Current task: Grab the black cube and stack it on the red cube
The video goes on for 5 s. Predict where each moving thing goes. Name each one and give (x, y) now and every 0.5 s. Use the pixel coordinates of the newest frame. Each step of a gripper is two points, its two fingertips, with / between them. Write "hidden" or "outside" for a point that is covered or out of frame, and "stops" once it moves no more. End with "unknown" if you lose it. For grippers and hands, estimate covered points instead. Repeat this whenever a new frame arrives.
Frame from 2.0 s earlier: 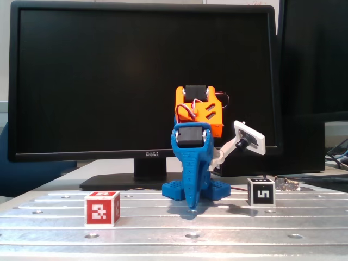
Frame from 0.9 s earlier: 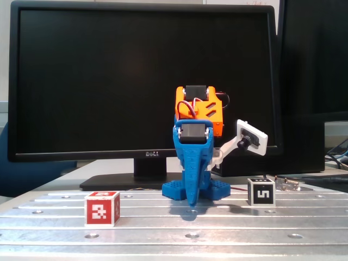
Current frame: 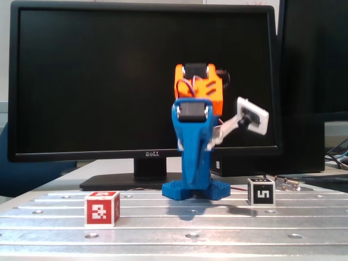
blue robot gripper: (192, 186)/(193, 184) (192, 165)/(195, 164) (212, 165)/(216, 165) (232, 165)/(237, 166) (246, 164)/(252, 165) (256, 164)/(261, 165) (258, 166)/(263, 168) (261, 170)/(266, 172) (259, 171)/(266, 172) (239, 172)/(271, 172) (243, 175)/(277, 174)

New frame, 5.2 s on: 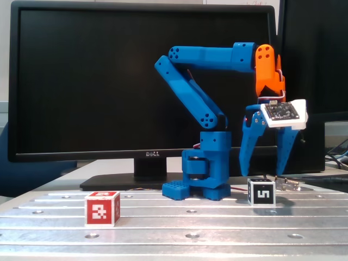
black cube with white markers: (262, 192) (261, 192) (261, 192) (261, 192) (261, 192) (262, 190) (258, 176) (248, 164) (215, 157) (171, 160) (132, 159)
blue robot gripper: (245, 176)/(279, 175) (241, 183)/(276, 183) (241, 188)/(276, 188) (241, 192)/(276, 191) (242, 198)/(276, 196) (247, 196)/(276, 192) (243, 182)/(272, 179) (233, 170)/(262, 167) (198, 165)/(229, 162) (153, 166)/(186, 166) (114, 165)/(148, 165)

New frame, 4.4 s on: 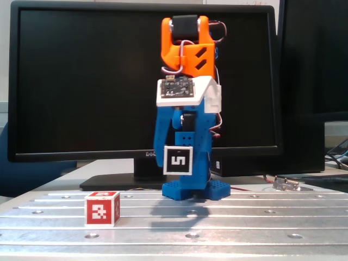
black cube with white markers: (178, 160) (139, 160) (101, 159) (94, 160) (99, 166) (105, 172) (105, 175) (105, 176) (102, 179) stops
blue robot gripper: (160, 166)/(194, 166) (122, 165)/(156, 165) (83, 165)/(118, 164) (76, 167)/(112, 167) (82, 173)/(117, 172) (88, 179)/(122, 178) (88, 182)/(123, 181) (88, 182)/(123, 181) (85, 187)/(120, 186) (81, 186)/(120, 186) (78, 186)/(121, 187)

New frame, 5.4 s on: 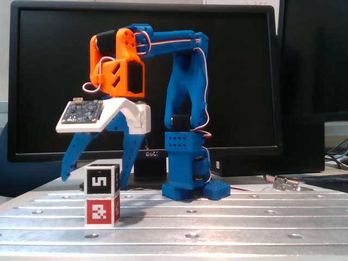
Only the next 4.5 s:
blue robot gripper: (64, 180)/(122, 188) (68, 169)/(129, 171) (62, 127)/(125, 135) (134, 123)/(153, 125) (202, 126)/(204, 124) (214, 138)/(214, 135) (204, 152)/(205, 150) (195, 169)/(196, 167) (190, 191)/(192, 189) (188, 203)/(190, 201)

